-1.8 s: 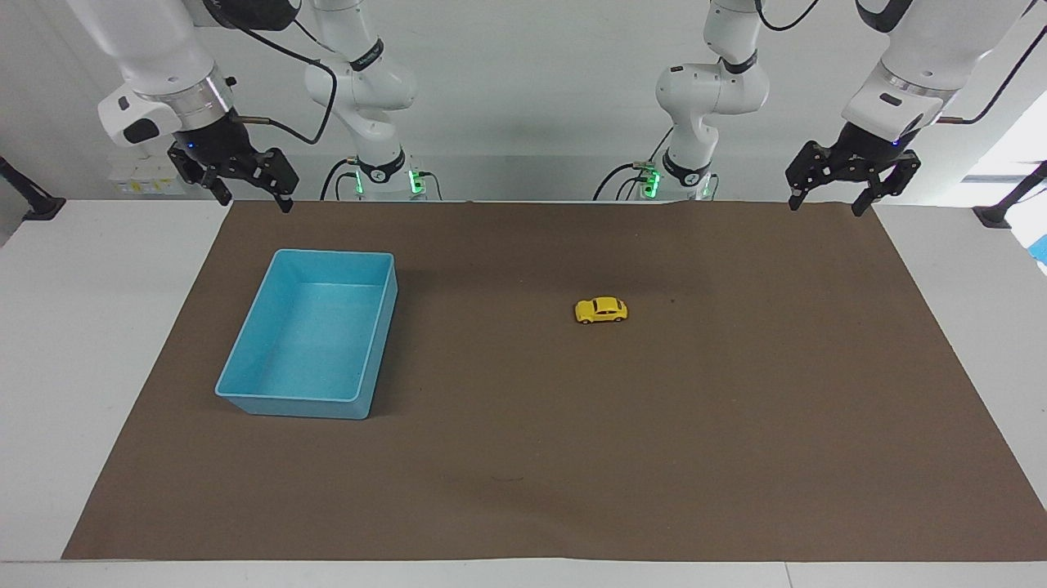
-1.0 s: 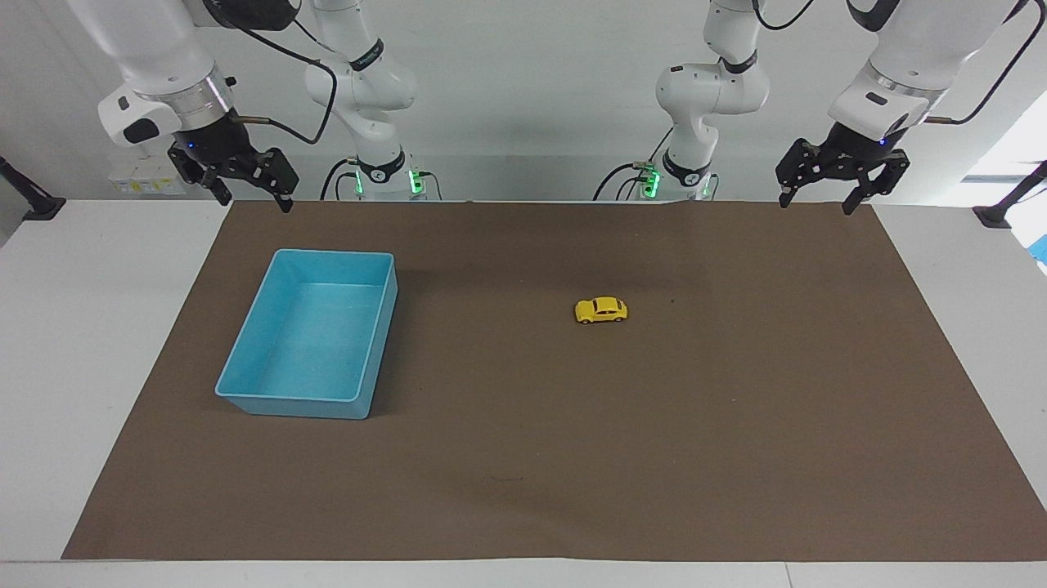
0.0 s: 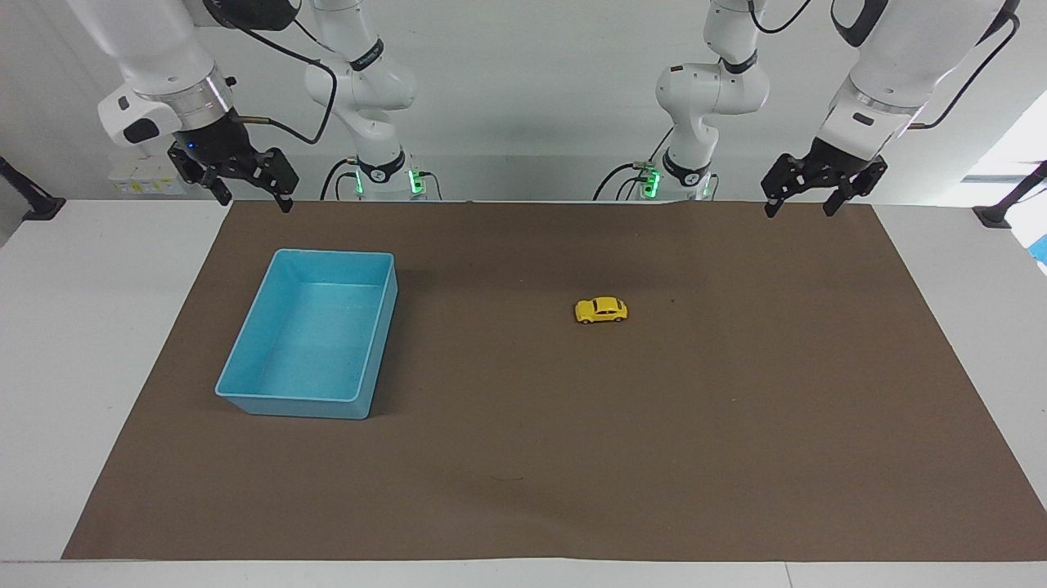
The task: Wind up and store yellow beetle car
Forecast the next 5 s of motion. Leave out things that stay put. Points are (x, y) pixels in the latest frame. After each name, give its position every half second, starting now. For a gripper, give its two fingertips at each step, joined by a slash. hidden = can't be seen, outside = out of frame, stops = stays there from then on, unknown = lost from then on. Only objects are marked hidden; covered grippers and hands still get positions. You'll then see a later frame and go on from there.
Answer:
yellow beetle toy car: (600, 310) (600, 310) (600, 310) (600, 310) (600, 310) (600, 310) (600, 310) (600, 310) (599, 309) (603, 309) (647, 315)
robot's left gripper: (772, 213)/(826, 211) (746, 237)/(780, 214) (746, 255)/(744, 216) (708, 268)/(691, 227) (648, 285)/(634, 247) (609, 310)/(596, 275) (602, 314)/(589, 281) (602, 320)/(589, 287) (598, 316)/(592, 301) (603, 316)/(596, 301) (648, 323)/(641, 307)

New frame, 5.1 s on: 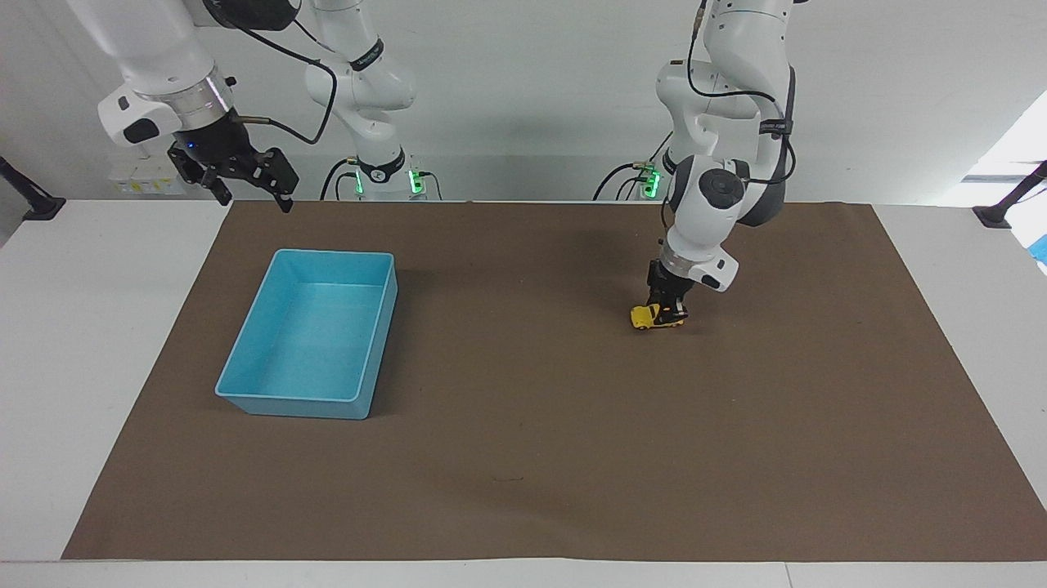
yellow beetle toy car: (658, 317) (683, 320) (656, 321) (527, 332) (437, 341) (412, 343) stops
robot's left gripper: (660, 324)/(653, 309) (686, 328)/(679, 312) (702, 340)/(686, 304) (705, 339)/(688, 302) (706, 342)/(689, 304) (744, 352)/(720, 314) (775, 347)/(744, 309) (834, 330)/(792, 292) (824, 313)/(809, 274) (810, 284)/(825, 253) (797, 266)/(832, 246)
robot's right gripper: (228, 201)/(286, 207) (228, 201)/(286, 207) (228, 201)/(286, 207) (228, 201)/(286, 207) (228, 201)/(286, 207) (227, 206)/(286, 211) (267, 229)/(324, 236) (302, 262)/(352, 276) (344, 297)/(382, 323) (392, 303)/(409, 341) (411, 320)/(408, 361)

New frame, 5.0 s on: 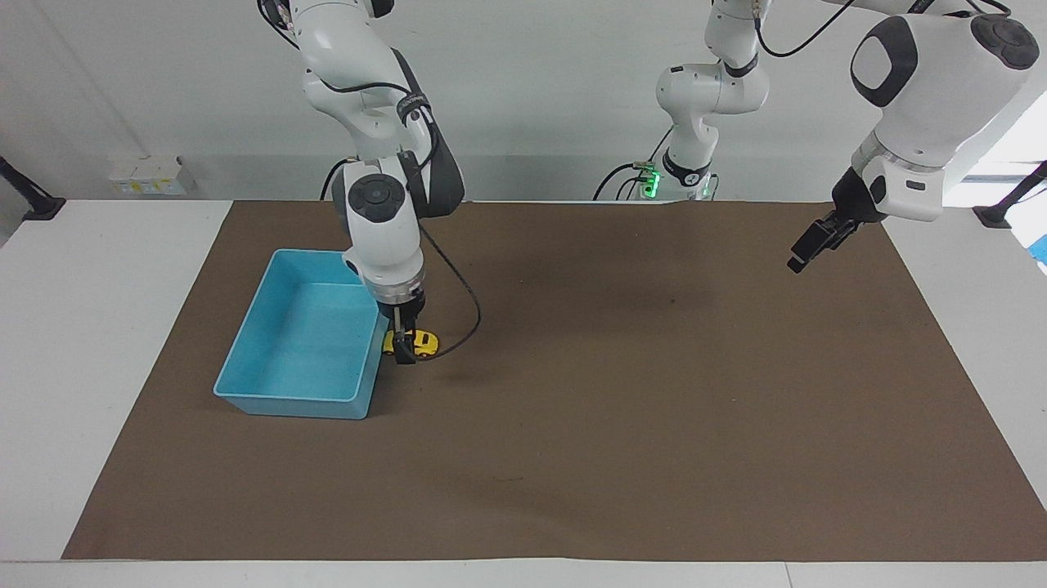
yellow beetle toy car: (411, 343) (411, 343) (416, 342) (432, 336) (419, 323) (374, 315) (328, 315) (299, 322) (314, 322) (329, 332) (329, 330)
robot's left gripper: (797, 267)/(831, 246) (803, 255)/(854, 253) (818, 244)/(875, 243) (803, 218)/(863, 221) (800, 202)/(861, 204) stops
robot's right gripper: (410, 320)/(408, 361) (415, 325)/(413, 363) (414, 337)/(415, 358) (439, 329)/(441, 349) (430, 314)/(437, 334) (369, 303)/(387, 320) (328, 300)/(352, 310) (292, 312)/(319, 315) (306, 316)/(332, 318) (314, 324)/(343, 325) (291, 312)/(337, 314)

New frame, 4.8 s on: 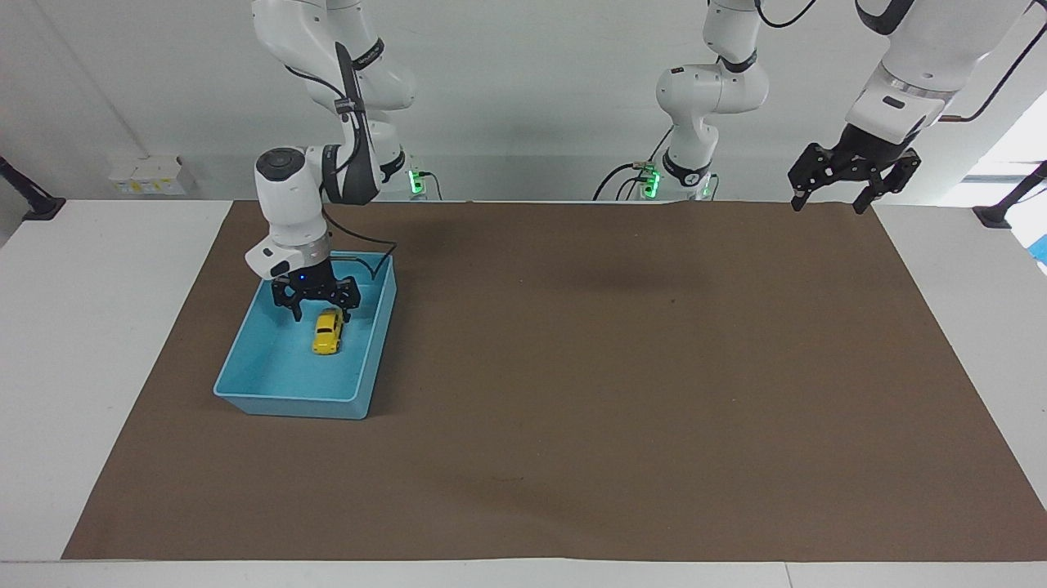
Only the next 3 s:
robot's right gripper: (300, 319)/(345, 320) (271, 298)/(321, 302) (233, 241)/(289, 248) (217, 187)/(276, 195) (217, 191)/(277, 198) (221, 200)/(280, 207) (226, 204)/(285, 210)

